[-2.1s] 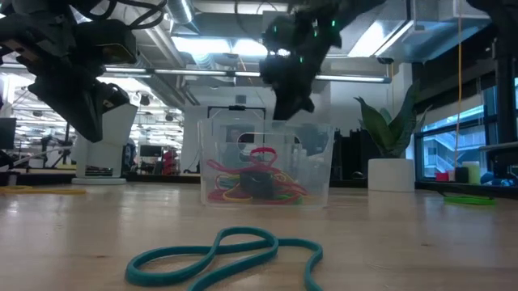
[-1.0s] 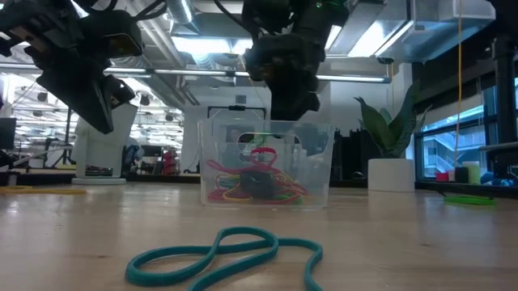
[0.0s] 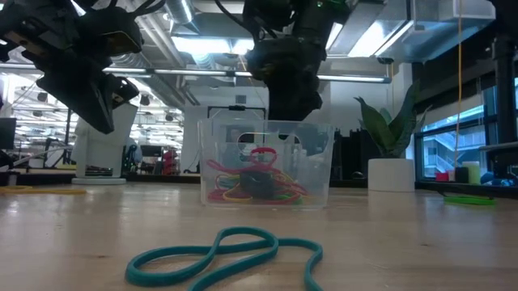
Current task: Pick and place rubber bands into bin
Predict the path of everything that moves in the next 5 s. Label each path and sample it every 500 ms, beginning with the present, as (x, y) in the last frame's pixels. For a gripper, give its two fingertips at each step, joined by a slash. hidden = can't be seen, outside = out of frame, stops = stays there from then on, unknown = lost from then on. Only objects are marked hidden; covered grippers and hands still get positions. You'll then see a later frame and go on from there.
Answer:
robot's left gripper: (109, 132)/(109, 132) (121, 115)/(120, 115) (124, 81)/(124, 81) outside outside outside outside outside outside outside outside
robot's right gripper: (270, 135)/(281, 141) (321, 116)/(328, 123) (452, 73)/(446, 90) (514, 110)/(512, 112) (513, 111)/(513, 112) (513, 111)/(512, 112) (512, 109)/(511, 110) (495, 109)/(494, 110) (495, 107)/(493, 109) (494, 104)/(492, 106) (493, 103)/(492, 105)

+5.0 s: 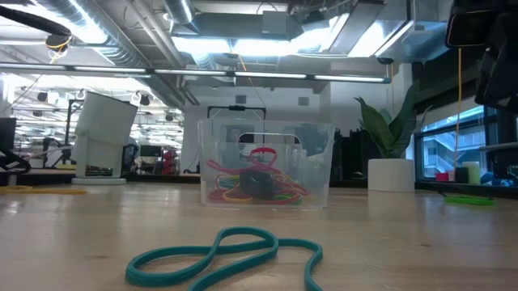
yellow rubber band: hidden hidden hidden hidden hidden (13, 177) (137, 97) (232, 88) (268, 156) (268, 172) (261, 171)
robot's left gripper: outside outside outside outside outside outside outside (252, 14)/(252, 14) (276, 101)/(278, 99) (273, 84)/(280, 76) (216, 52)/(217, 50)
robot's right gripper: (493, 103)/(492, 105) (466, 99)/(466, 102) (443, 89)/(443, 92) (442, 89)/(442, 92) (442, 89)/(442, 92) (437, 88)/(437, 90) (438, 90)/(438, 93) (438, 90)/(438, 93) (443, 126)/(443, 128) (466, 132)/(466, 134) (466, 131)/(465, 133)

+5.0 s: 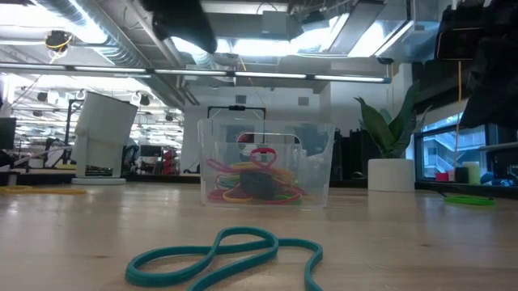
black rubber band: (465, 195) (465, 195) (465, 195) (462, 191) (457, 184) (453, 178) (362, 115) (278, 102) (260, 142) (266, 161) (266, 171)
robot's left gripper: (216, 52)/(217, 50) (188, 82)/(188, 82) (173, 93)/(173, 93) (164, 84)/(164, 84) (160, 83)/(160, 83) stops
robot's right gripper: (466, 131)/(465, 133) (443, 126)/(443, 128) (409, 122)/(410, 123) (449, 151)/(458, 153) (456, 190)/(467, 187) (443, 188)/(443, 188) (353, 95)/(353, 95) (258, 98)/(258, 98) (251, 132)/(254, 133) (260, 136)/(272, 140) (280, 97)/(290, 101)

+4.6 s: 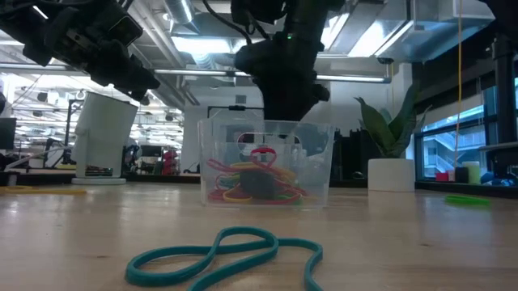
black rubber band: (267, 165) (266, 172) (265, 176) stops
yellow rubber band: (40, 190) (40, 190) (40, 190) (40, 190) (40, 190) (40, 190) (40, 190) (49, 184) (91, 154) (199, 85) (255, 101)
robot's left gripper: (157, 84)/(157, 84) (157, 84)/(157, 84) (159, 86)/(159, 86) (170, 99)/(168, 97) (144, 117)/(144, 114) (64, 157)/(77, 159) (16, 187)/(37, 192) (34, 193)/(35, 193) (112, 112)/(112, 112) (202, 27)/(202, 27) (263, 54)/(263, 54)
robot's right gripper: (267, 137)/(280, 140) (285, 81)/(294, 86) (358, 56)/(367, 62) (442, 129)/(445, 135) (445, 142)/(445, 144) (483, 161)/(483, 161) (506, 164)/(506, 164) (515, 166)/(514, 166) (516, 150)/(515, 150) (479, 105)/(479, 105) (478, 97)/(477, 97)

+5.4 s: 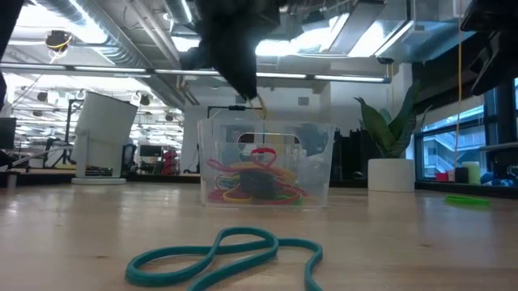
yellow rubber band: (264, 134) (269, 169) (271, 171) (272, 172) (272, 172) (272, 172) hidden hidden (272, 172) stops
teal rubber band: (229, 261) (229, 261) (229, 261) (229, 261) (229, 261) (228, 261) (224, 261) (220, 261) (235, 188) (240, 106) (249, 113)
robot's left gripper: (250, 98)/(250, 98) (242, 158)/(249, 158) (241, 119)/(252, 114) (228, 82)/(228, 82) (156, 84)/(156, 84) (54, 82)/(54, 82) (20, 76)/(20, 76) (10, 76)/(10, 76) (6, 77)/(5, 77) outside outside
robot's right gripper: (478, 97)/(477, 97) (477, 97)/(477, 97) (477, 96)/(476, 96) (451, 69)/(450, 69) (379, 30)/(379, 30) outside/(287, 1) (278, 200)/(283, 192) outside/(254, 263) (251, 269)/(252, 267) (240, 13)/(240, 13) (258, 88)/(258, 89)

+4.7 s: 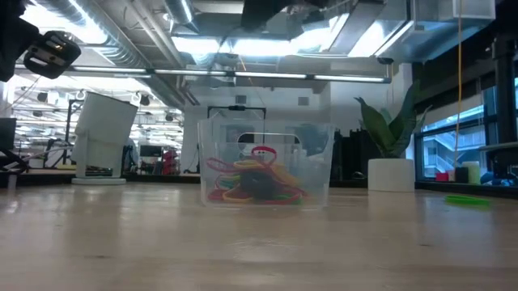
teal rubber band: (239, 71) (256, 141) (239, 165) stops
robot's left gripper: outside (0, 76)/outside (76, 79)/(65, 70) (121, 64)/(116, 57) (54, 63)/(45, 51) outside outside outside outside outside outside
robot's right gripper: (246, 38)/(246, 38) (269, 122)/(269, 122) (259, 117)/(265, 118) (306, 88)/(305, 90) (412, 88)/(409, 96) (442, 121)/(440, 127) (443, 122)/(440, 128) (442, 122)/(439, 127) (433, 115)/(431, 122) (433, 115)/(431, 122) (429, 116)/(428, 121)

